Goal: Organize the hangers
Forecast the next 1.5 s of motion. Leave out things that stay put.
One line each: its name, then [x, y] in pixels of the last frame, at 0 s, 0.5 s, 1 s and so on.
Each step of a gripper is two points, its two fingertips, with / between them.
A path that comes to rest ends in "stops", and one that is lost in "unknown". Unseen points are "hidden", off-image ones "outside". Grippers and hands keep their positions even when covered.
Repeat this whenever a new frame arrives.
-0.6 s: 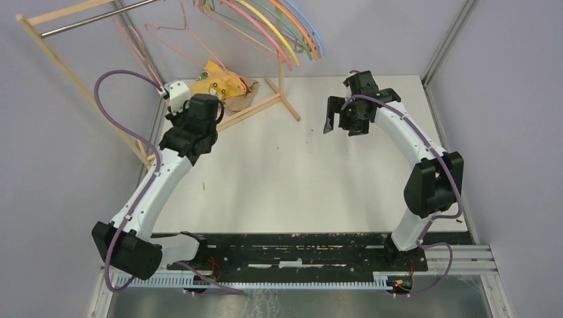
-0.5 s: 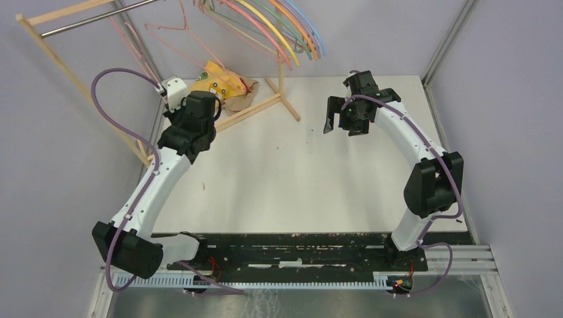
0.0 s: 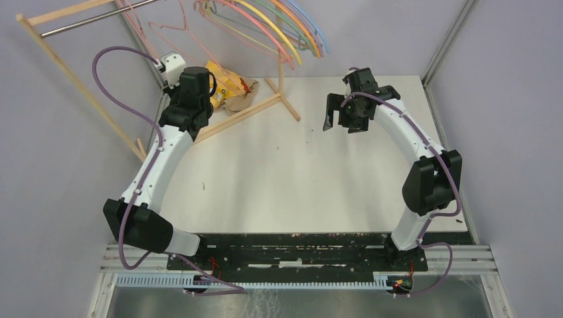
pink wire hanger: [142, 36] [153, 35] [155, 40] [158, 47]
pink wire hanger: [186, 40] [187, 40] [193, 46] [195, 49]
robot's left gripper: [179, 97]/[179, 97] [185, 95]/[185, 95] [182, 113]/[206, 103] [202, 153]/[227, 148]
robot's right gripper: [325, 128]/[348, 131] [326, 128]/[348, 131] [326, 131]/[348, 133] [329, 142]/[351, 143]

